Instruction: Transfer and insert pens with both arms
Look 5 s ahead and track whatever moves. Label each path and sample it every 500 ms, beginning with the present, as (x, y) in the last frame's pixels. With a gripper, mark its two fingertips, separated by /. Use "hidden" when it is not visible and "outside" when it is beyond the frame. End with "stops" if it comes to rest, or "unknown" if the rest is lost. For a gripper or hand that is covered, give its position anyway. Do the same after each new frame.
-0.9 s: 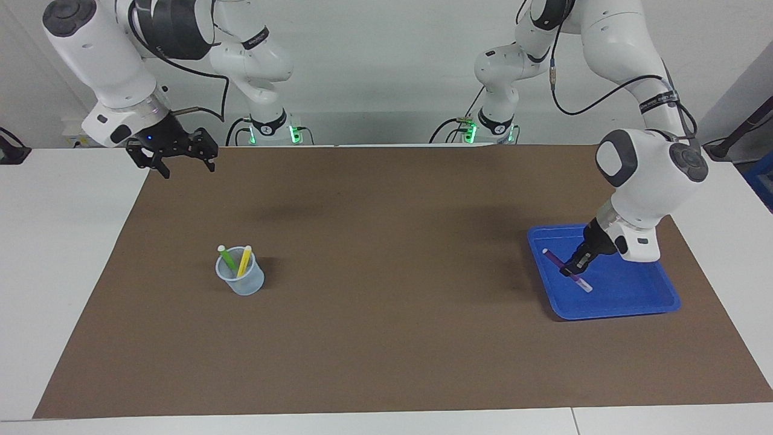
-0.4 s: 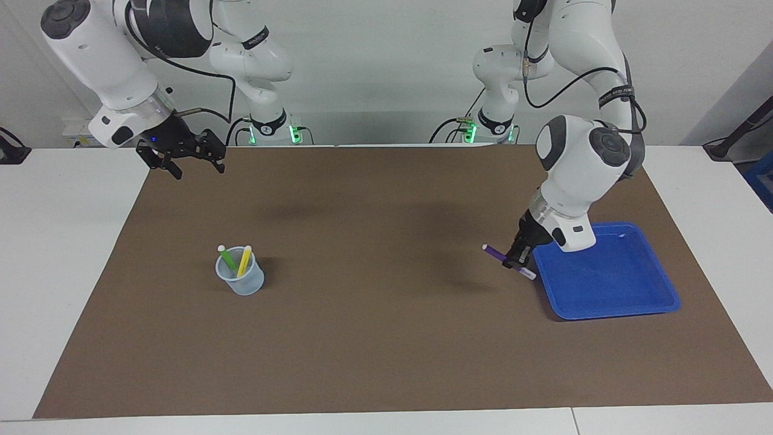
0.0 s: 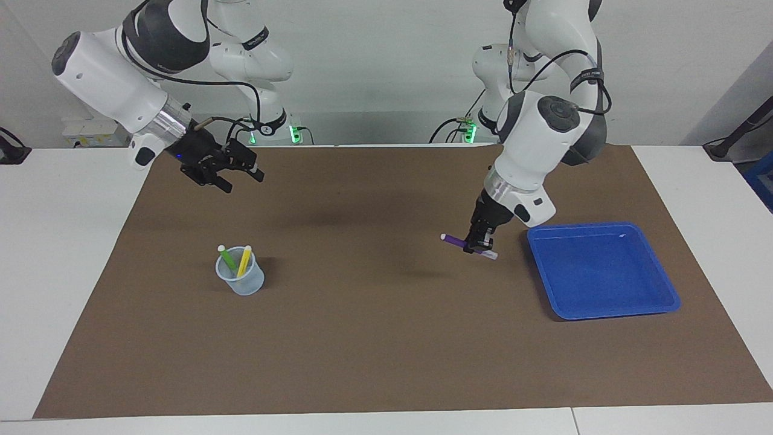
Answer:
purple pen: (469, 247) (412, 233) (374, 223) (349, 212) (350, 212) (347, 211) (344, 211) (342, 212) (338, 213) (317, 214) (285, 219)
robot's left gripper: (466, 252)/(466, 246) (412, 240)/(412, 234) (373, 229)/(372, 223) (349, 217)/(349, 212) (349, 218)/(349, 213) (345, 216)/(345, 212) (342, 216)/(342, 211) (338, 216)/(338, 211) (338, 216)/(338, 210) (346, 224)/(347, 201) (396, 240)/(398, 215)
robot's right gripper: (233, 189)/(262, 179) (282, 189)/(308, 173) (309, 208)/(335, 193) (318, 215)/(344, 200) (324, 214)/(342, 204) (325, 214)/(341, 205) (327, 213)/(339, 206) (328, 209)/(333, 206) (326, 210)/(331, 206) (301, 210)/(307, 207) (272, 214)/(279, 211)

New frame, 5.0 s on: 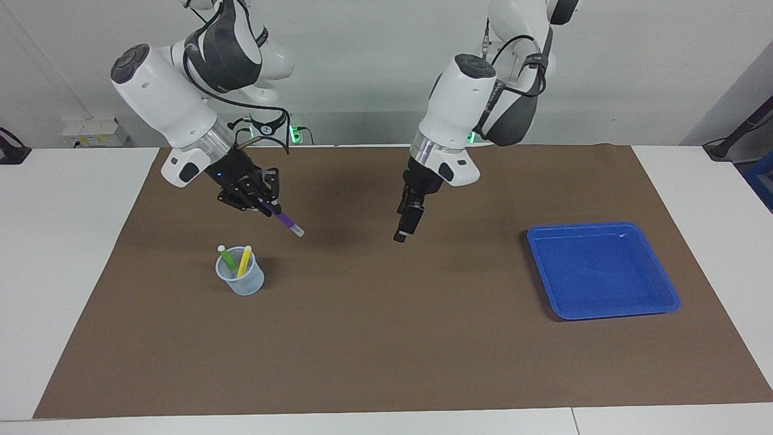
purple pen: (284, 219) (222, 230) (222, 250) (226, 257) (232, 261) stops
robot's left gripper: (399, 240)/(401, 215) (480, 235)/(485, 209) (535, 218)/(549, 195) (571, 205)/(599, 189) (581, 175)/(616, 164) (567, 173)/(603, 165) (559, 170)/(596, 165) stops
robot's right gripper: (270, 214)/(278, 211) (210, 225)/(219, 223) (211, 246)/(219, 243) (214, 250)/(222, 248) (216, 254)/(233, 250) (194, 235)/(234, 226) (181, 184)/(224, 176) (177, 167)/(221, 159) stops

